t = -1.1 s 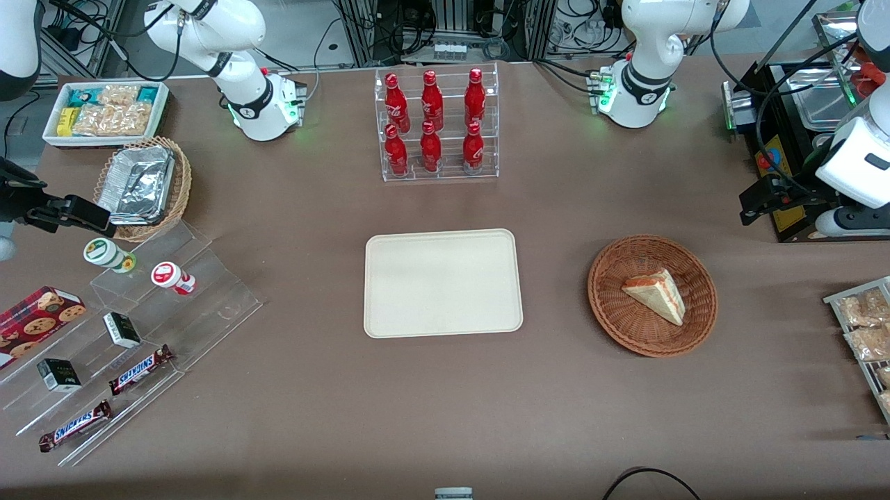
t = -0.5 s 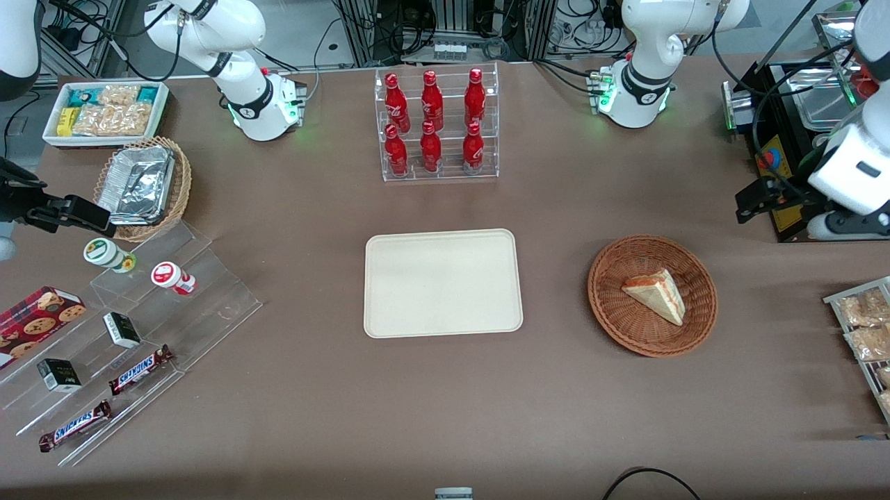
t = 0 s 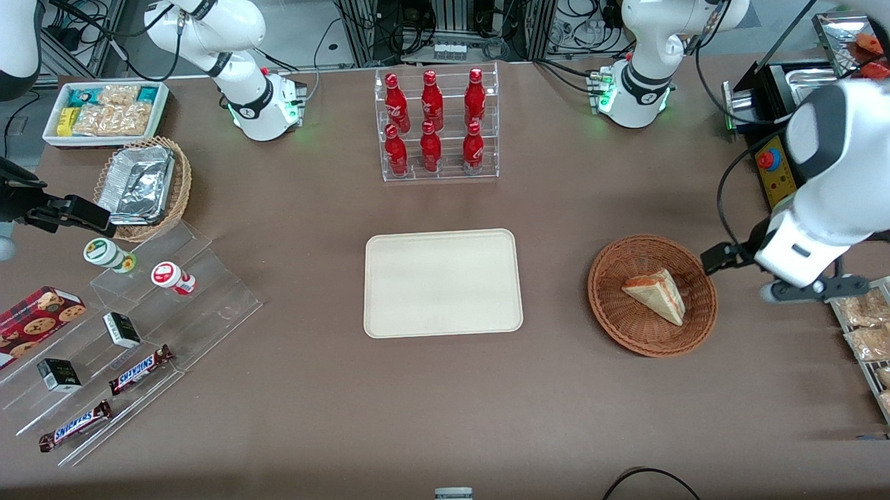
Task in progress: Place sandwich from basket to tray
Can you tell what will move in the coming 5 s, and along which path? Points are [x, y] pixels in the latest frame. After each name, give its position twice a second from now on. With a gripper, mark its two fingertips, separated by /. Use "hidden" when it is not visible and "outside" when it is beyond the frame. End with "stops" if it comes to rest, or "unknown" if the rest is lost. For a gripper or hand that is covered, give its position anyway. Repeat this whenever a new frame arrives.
triangular sandwich: [656, 294] [656, 294] [656, 294] [656, 294] [656, 294] [656, 294] [636, 294] [599, 292] [563, 290] [489, 289] [446, 286]
gripper: [708, 270]/[758, 265] [678, 299]/[718, 284] [665, 299]/[693, 277] [657, 292]/[681, 266] [654, 296]/[675, 270] [650, 297]/[663, 279] [650, 292]/[656, 284] [643, 273]/[652, 266] [555, 269]/[562, 266] [482, 269]/[488, 267] [440, 269]/[446, 268]

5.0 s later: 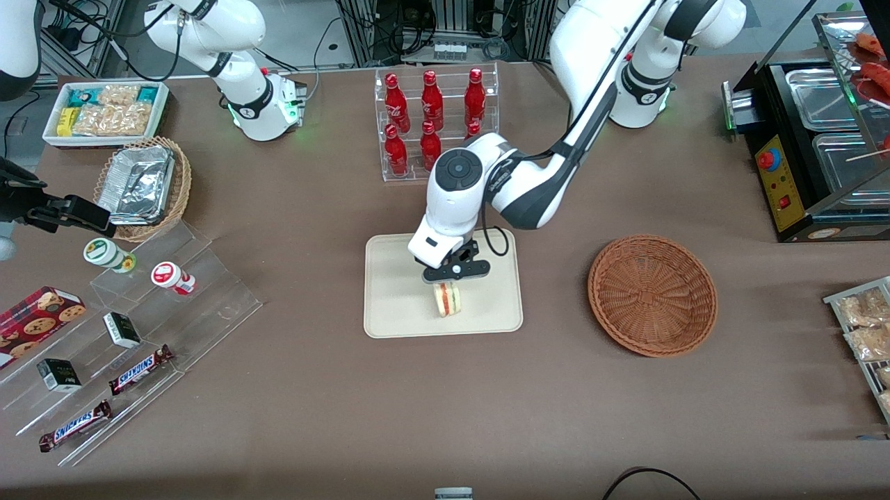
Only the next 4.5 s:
gripper: [440, 269]/[446, 268] [438, 266]/[444, 266] [440, 265]/[446, 266] [428, 266]/[452, 267] [422, 269]/[462, 268] [501, 271]/[546, 259] [605, 262]/[654, 249] [687, 237]/[741, 232] [731, 219]/[787, 214] [743, 217]/[802, 217]

